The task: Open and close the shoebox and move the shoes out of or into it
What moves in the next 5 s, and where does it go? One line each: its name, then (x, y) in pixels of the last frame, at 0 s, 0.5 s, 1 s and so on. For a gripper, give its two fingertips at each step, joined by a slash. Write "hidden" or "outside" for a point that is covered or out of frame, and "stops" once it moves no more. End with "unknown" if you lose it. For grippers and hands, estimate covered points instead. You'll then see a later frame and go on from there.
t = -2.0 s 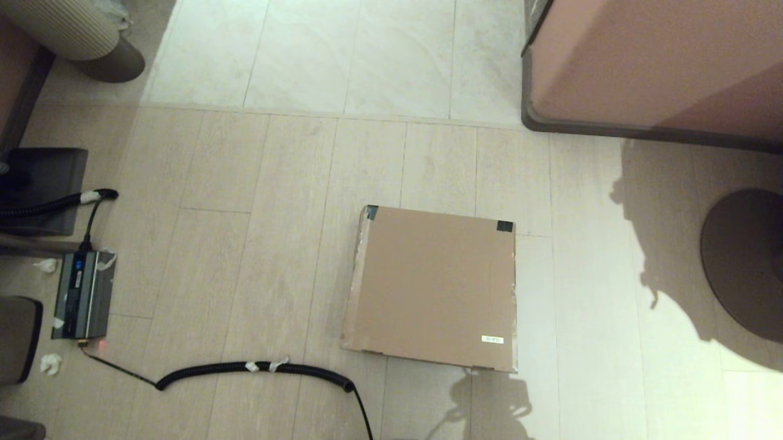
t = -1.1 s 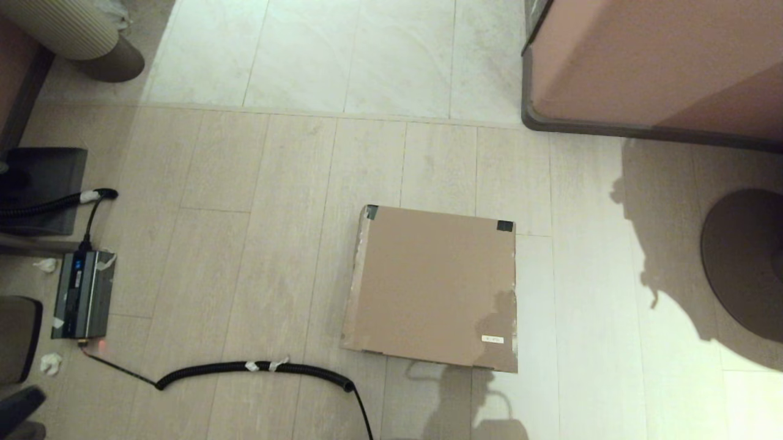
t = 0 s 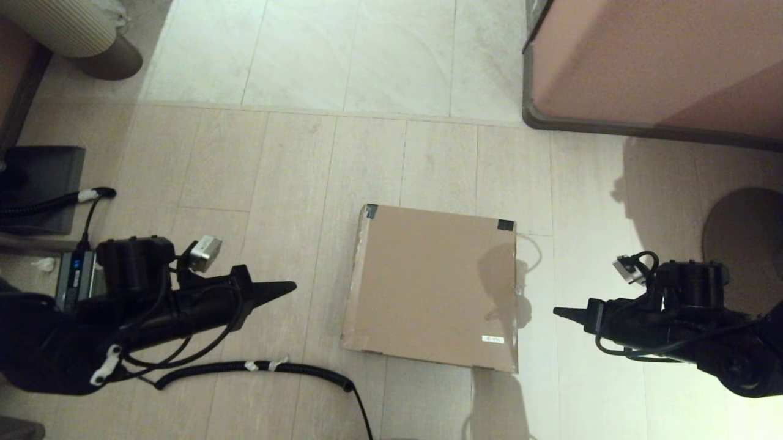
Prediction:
robot's left gripper: (287, 295)/(288, 294) (301, 288)/(302, 287) (324, 282)/(325, 281) (330, 280)/(330, 279) (325, 270)/(326, 269) (322, 266)/(323, 265) (319, 267)/(319, 266) (314, 262)/(315, 261) (301, 257)/(302, 256) (297, 245)/(298, 244) (281, 233)/(282, 232)
robot's right gripper: (555, 309)/(556, 309) (537, 319)/(538, 320) (516, 326)/(517, 326) (514, 329)/(515, 329) (516, 329)/(517, 329) (518, 325)/(519, 325) (507, 333)/(508, 334) (515, 314)/(516, 315) (529, 305)/(530, 305) (509, 312)/(510, 312) (496, 310)/(497, 310)

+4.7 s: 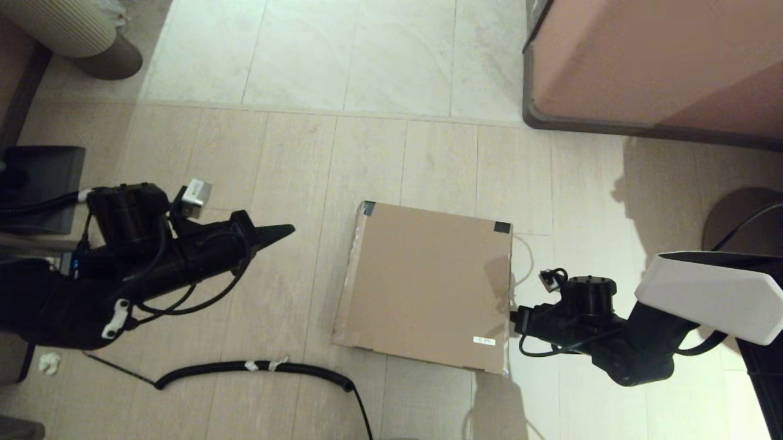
brown cardboard shoebox: (426, 287) (425, 282) (425, 276) (427, 258) (435, 206) (425, 229) (425, 236) (429, 236) stops
robot's left gripper: (288, 238)/(289, 237) (276, 231)/(277, 230) (278, 236)/(279, 235) (281, 243)/(282, 242) (287, 245)/(288, 244) (292, 249)/(293, 248) (287, 271)/(288, 270) (289, 271)/(290, 270) (289, 262)/(290, 261) (286, 244)/(287, 243) (283, 230)/(284, 229)
robot's right gripper: (501, 313)/(502, 313) (496, 301)/(497, 301) (503, 286)/(503, 287) (509, 241)/(509, 242) (514, 199)/(514, 200) (497, 218)/(498, 218) (493, 246)/(494, 247) (487, 272)/(488, 272) (477, 308)/(478, 308) (476, 324)/(478, 324) (478, 333)/(479, 333)

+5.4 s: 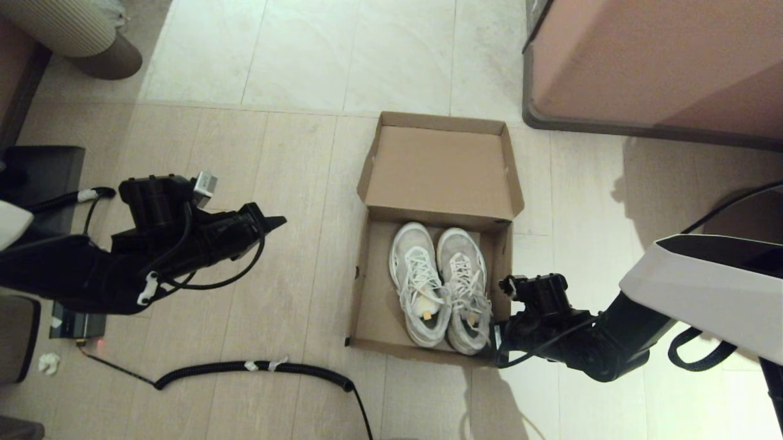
white sneaker: (420, 284) (420, 284) (420, 284) (419, 284) (419, 284) (418, 285) (413, 284) (405, 281) (420, 257) (494, 237) (583, 230)
white sneaker: (465, 291) (465, 291) (465, 291) (465, 291) (464, 291) (464, 292) (460, 291) (452, 290) (473, 268) (552, 256) (644, 253)
robot's left gripper: (281, 227)/(282, 226) (278, 230)/(279, 229) (271, 228)/(272, 227) (272, 228)/(273, 227) (269, 230)/(270, 229) (265, 236)/(266, 235) (259, 235)/(260, 235) (249, 233)/(250, 232) (235, 222)/(236, 221) (207, 230)/(208, 229) (207, 232)/(208, 231)
robot's right gripper: (493, 328)/(495, 328) (499, 306)/(501, 306) (481, 312)/(500, 309) (439, 311)/(472, 304) (430, 308)/(468, 299) (434, 320)/(467, 311) (440, 312)/(453, 310) (436, 303)/(446, 302) (451, 273)/(462, 272) (542, 255)/(554, 257) (628, 248)/(641, 251)

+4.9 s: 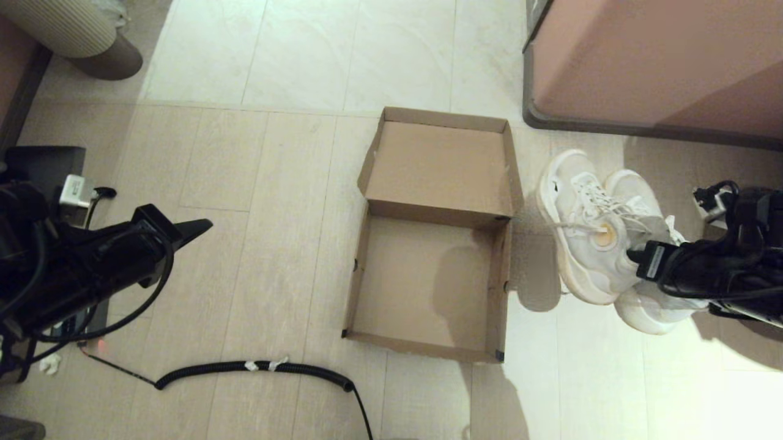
white sneaker: (584, 227) (576, 240) (558, 255) stops
white sneaker: (648, 252) (630, 260) (605, 273) stops
robot's left gripper: (204, 233)/(205, 232) (226, 223)/(227, 222) (243, 242)/(244, 241) (244, 245)/(245, 244) (232, 237)/(233, 236) (190, 295)/(192, 294) (120, 418)/(122, 417) outside outside outside outside
robot's right gripper: (623, 249)/(635, 253) (610, 259)/(621, 262) (589, 279)/(602, 282) (583, 283)/(616, 291) (607, 281)/(649, 290) (685, 269)/(687, 269) (758, 386)/(760, 386) outside outside outside outside

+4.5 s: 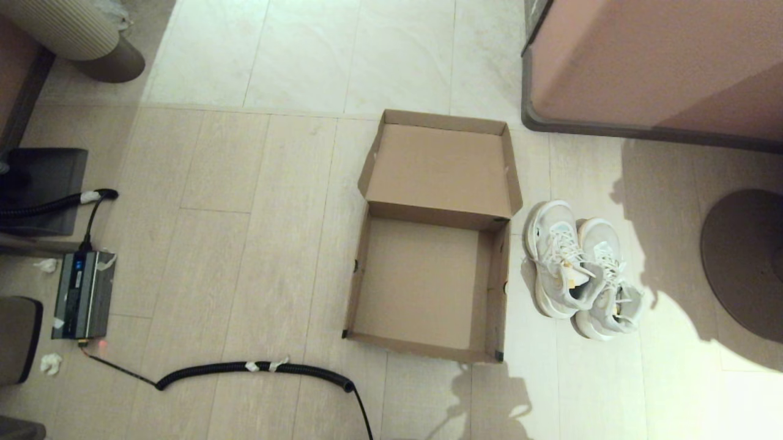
robot's left gripper: outside outside (96, 366)/(98, 366) (199, 307)/(200, 306) (193, 322)/(194, 322) (183, 325)/(184, 324) (181, 332)/(183, 332) (142, 421)/(144, 421) outside outside outside
robot's right gripper: outside outside (773, 367)/(775, 367) (651, 322)/(674, 329) (646, 328)/(696, 341) (622, 314)/(675, 328) (580, 284)/(626, 296) (585, 295)/(631, 308) (580, 293)/(622, 305) (594, 293)/(602, 295) (600, 289)/(607, 291)

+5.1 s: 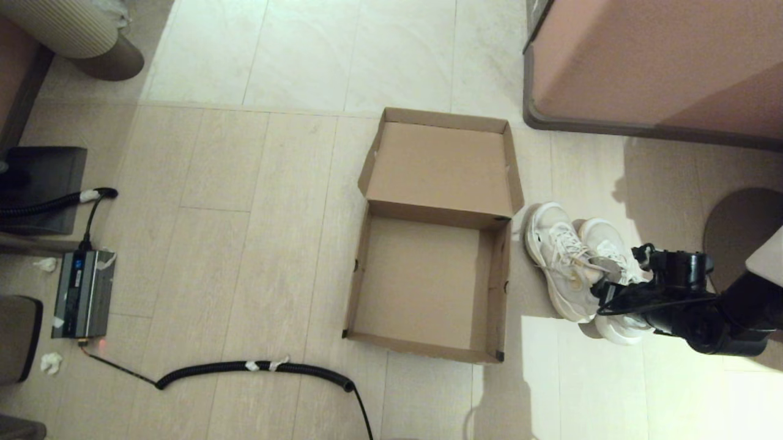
white sneaker: (563, 262) (571, 238) (580, 214) (502, 235) (433, 255) (425, 270) (418, 285) (416, 292) stops
white sneaker: (614, 281) (631, 260) (648, 240) (563, 254) (488, 268) (478, 280) (468, 293) (464, 298) stops
robot's left gripper: outside outside outside outside outside outside outside outside outside outside (148, 196)/(149, 194)
robot's right gripper: (602, 289)/(609, 291) (631, 272)/(639, 274) (632, 246)/(641, 248) (540, 269)/(547, 270) (473, 281)/(480, 281) (451, 297)/(459, 296) (447, 311)/(454, 310) (453, 313)/(466, 311) (449, 303)/(481, 299) (524, 267)/(526, 267) (542, 214)/(543, 215)

